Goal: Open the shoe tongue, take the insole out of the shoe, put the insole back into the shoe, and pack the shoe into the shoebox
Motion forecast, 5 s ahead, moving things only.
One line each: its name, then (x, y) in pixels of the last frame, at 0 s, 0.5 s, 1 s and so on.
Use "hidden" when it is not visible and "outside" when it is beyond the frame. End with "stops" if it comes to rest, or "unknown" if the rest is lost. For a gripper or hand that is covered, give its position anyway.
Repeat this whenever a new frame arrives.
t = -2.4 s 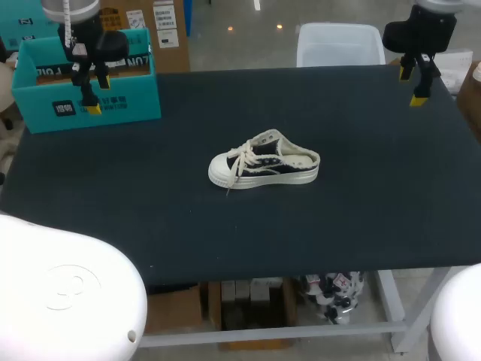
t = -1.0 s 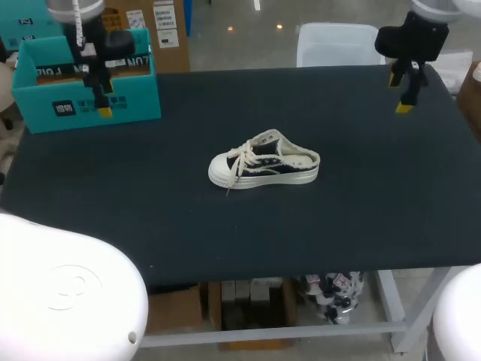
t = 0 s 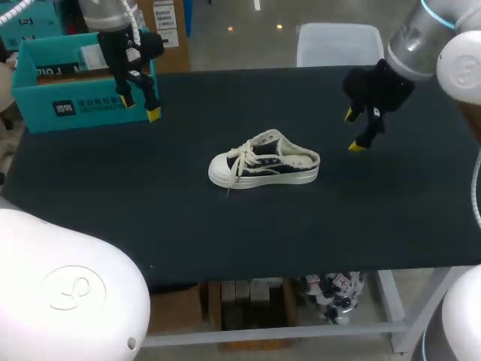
robot's left gripper: (142, 106) (145, 110) (172, 115) (191, 120) (206, 125) (214, 129) (217, 133) (223, 132) (249, 132) (263, 138) (270, 141)
robot's right gripper: (353, 131) (352, 134) (337, 142) (326, 150) (317, 160) (312, 165) (308, 166) stops

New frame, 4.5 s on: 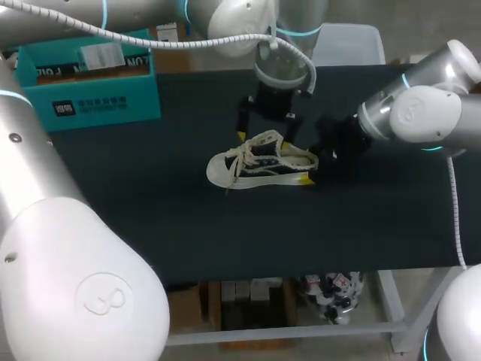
robot's left gripper: (263, 138) (270, 141) (270, 146) (264, 143) (236, 140) (224, 141) (235, 138) (257, 126) (253, 124) (261, 132) (263, 146)

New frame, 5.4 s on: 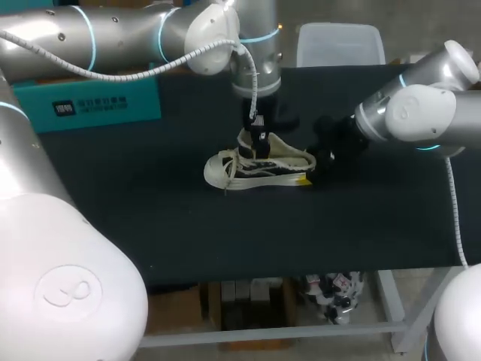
robot's left gripper: (266, 159) (267, 168) (265, 172) (264, 176) (265, 177) (265, 174) (265, 171) (266, 167) (267, 162) (268, 160) (273, 151)

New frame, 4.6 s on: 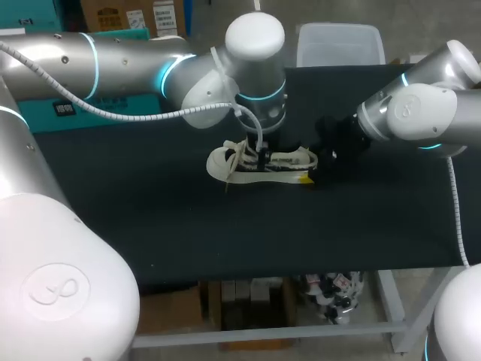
blue and white insole: (265, 161) (270, 159) (279, 153) (284, 136) (284, 123) (273, 115) (242, 106) (204, 112) (197, 120) (190, 128) (189, 129)
robot's left gripper: (268, 160) (274, 148) (279, 143) (279, 128) (277, 117) (267, 108) (232, 100) (188, 109) (174, 119) (174, 123) (180, 123)
robot's right gripper: (305, 168) (306, 168) (305, 168) (305, 169) (307, 168) (319, 156) (311, 128) (283, 132) (274, 140) (273, 143) (280, 141)

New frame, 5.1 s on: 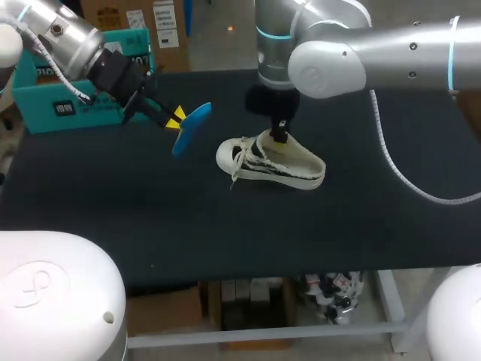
black and white canvas shoe: (271, 159) (283, 158) (281, 162) (272, 162) (272, 164) (273, 166) stops
blue and white insole: (191, 127) (196, 121) (191, 115) (188, 116) (195, 124) (203, 135) (212, 146) (227, 158) (238, 168) (241, 175) (245, 181)
robot's left gripper: (182, 121) (188, 113) (184, 105) (182, 106) (174, 112) (183, 118) (205, 134) (231, 144) (240, 155) (239, 157) (245, 168)
robot's right gripper: (284, 142) (296, 143) (295, 149) (287, 150) (285, 156) (295, 150) (306, 148) (307, 150) (316, 150) (320, 151) (316, 156)

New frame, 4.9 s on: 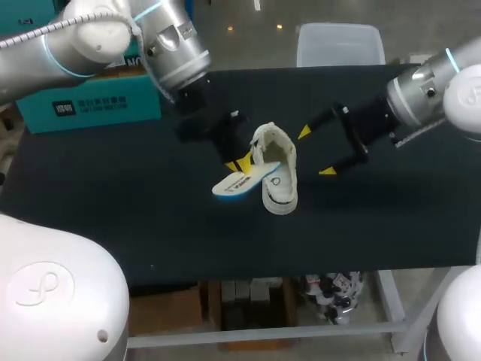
blue and white insole: (243, 180) (249, 183) (252, 183) (257, 183) (261, 183) (265, 180) (268, 179) (267, 176) (266, 178) (264, 180) (269, 179)
robot's left gripper: (243, 167) (249, 168) (252, 168) (258, 170) (262, 170) (258, 165) (248, 167) (254, 171) (256, 172) (264, 166) (271, 171)
robot's right gripper: (316, 154) (316, 160) (306, 170) (295, 170) (292, 174) (291, 172) (292, 170) (292, 170) (292, 172) (286, 173) (289, 176)

